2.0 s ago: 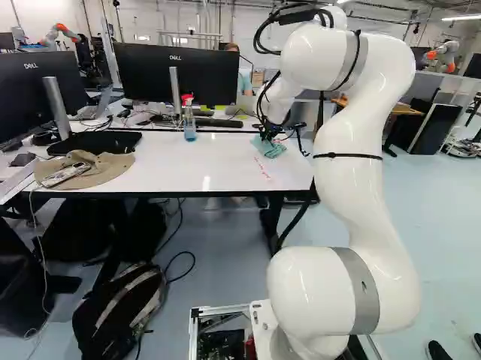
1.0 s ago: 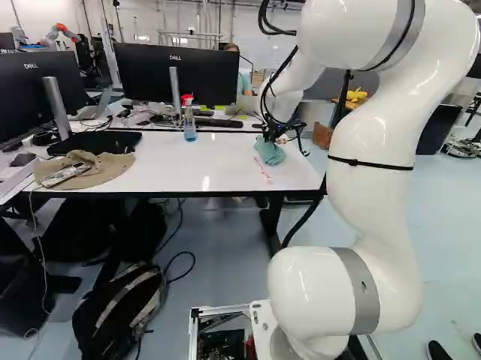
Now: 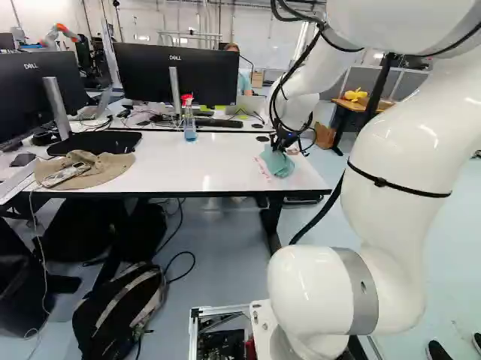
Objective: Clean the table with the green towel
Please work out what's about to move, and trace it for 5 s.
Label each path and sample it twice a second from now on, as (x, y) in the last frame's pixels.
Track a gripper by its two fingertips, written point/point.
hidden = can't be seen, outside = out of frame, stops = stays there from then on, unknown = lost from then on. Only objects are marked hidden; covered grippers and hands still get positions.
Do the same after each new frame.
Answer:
green towel: (277, 161) (278, 162) (279, 162) (277, 157) (267, 154) (257, 150) (252, 152) (250, 156) (254, 162) (262, 166) (273, 170)
robot's right gripper: (274, 152)/(277, 152) (276, 153)/(279, 154) (276, 153)/(279, 154) (275, 146)/(278, 146) (265, 143)/(268, 143) (254, 140)/(257, 140) (248, 141)/(250, 141) (246, 146)/(249, 146) (250, 151)/(253, 151) (258, 156)/(262, 156) (270, 159)/(274, 159)

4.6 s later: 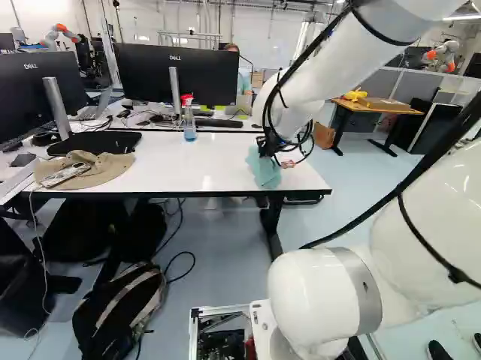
green towel: (264, 167) (275, 170) (275, 171) (277, 177) (278, 184) (278, 187) (278, 189) (278, 190) (277, 187) (277, 181) (274, 174)
robot's right gripper: (261, 157)/(264, 157) (272, 159)/(276, 159) (273, 159)/(276, 160) (273, 165)/(277, 165) (274, 173)/(277, 173) (274, 174)/(277, 175) (272, 182)/(276, 182) (272, 183)/(276, 183) (273, 180)/(276, 180) (274, 173)/(277, 173) (271, 166)/(275, 167)

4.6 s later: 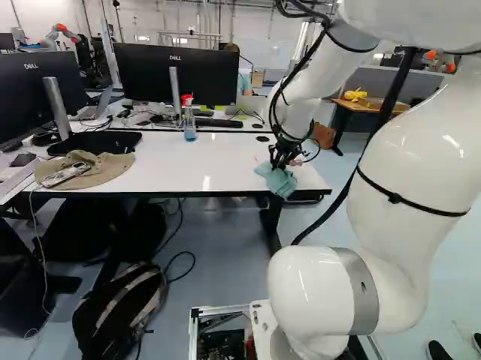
green towel: (277, 179) (274, 172) (270, 167) (265, 167) (263, 172) (265, 179) (270, 185) (276, 186) (278, 181) (274, 173) (268, 167)
robot's right gripper: (274, 172)/(277, 172) (271, 165)/(274, 165) (265, 160)/(268, 160) (257, 160)/(260, 160) (255, 166)/(258, 166) (256, 173)/(259, 173) (260, 180)/(264, 180) (271, 180)/(274, 180) (272, 173)/(276, 173) (269, 166)/(272, 167) (263, 161)/(266, 161)

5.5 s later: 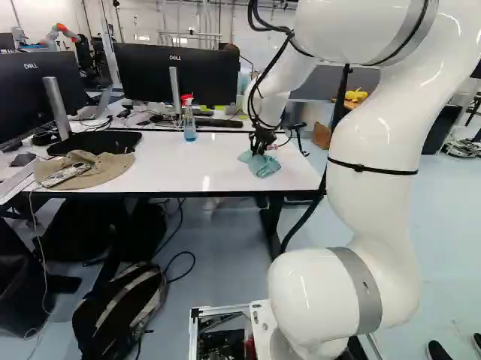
green towel: (260, 164) (257, 166) (259, 173) (266, 180) (273, 182) (273, 181) (274, 178) (281, 182) (287, 184) (286, 182) (284, 177)
robot's right gripper: (254, 157)/(257, 157) (250, 161)/(253, 161) (252, 167)/(256, 167) (258, 173)/(262, 173) (266, 176)/(270, 176) (267, 170)/(271, 170) (270, 166)/(273, 166) (278, 170)/(281, 171) (285, 173)/(288, 173) (285, 173)/(288, 173) (283, 166)/(287, 166)

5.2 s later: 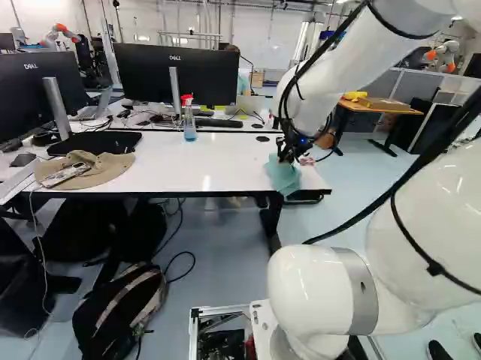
green towel: (283, 175) (273, 169) (266, 167) (263, 169) (263, 172) (265, 173) (266, 171) (264, 167) (260, 166) stops
robot's right gripper: (281, 163)/(284, 163) (270, 157)/(273, 157) (261, 155)/(264, 155) (260, 162)/(263, 162) (260, 166)/(263, 166) (260, 170)/(263, 170) (264, 167)/(267, 168) (262, 162)/(265, 162) (257, 156)/(260, 156) (250, 157)/(252, 157) (250, 163)/(253, 163)

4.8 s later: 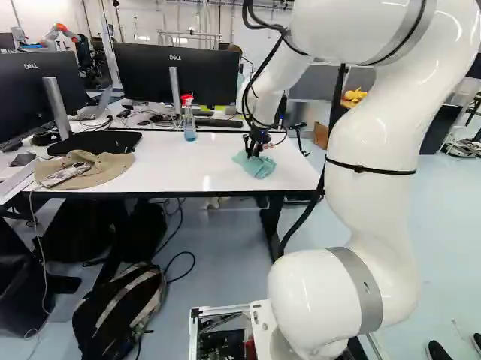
green towel: (255, 164) (260, 169) (265, 175) (270, 172) (268, 167) (262, 162) (254, 159) (248, 159) (247, 164) (253, 170) (259, 173)
robot's right gripper: (249, 160)/(252, 160) (251, 166)/(254, 166) (259, 171)/(263, 171) (267, 168)/(271, 168) (265, 162)/(268, 162) (258, 157)/(261, 157) (248, 154)/(251, 154) (241, 155)/(244, 155) (241, 161)/(244, 160) (246, 166)/(249, 166) (257, 169)/(260, 169)

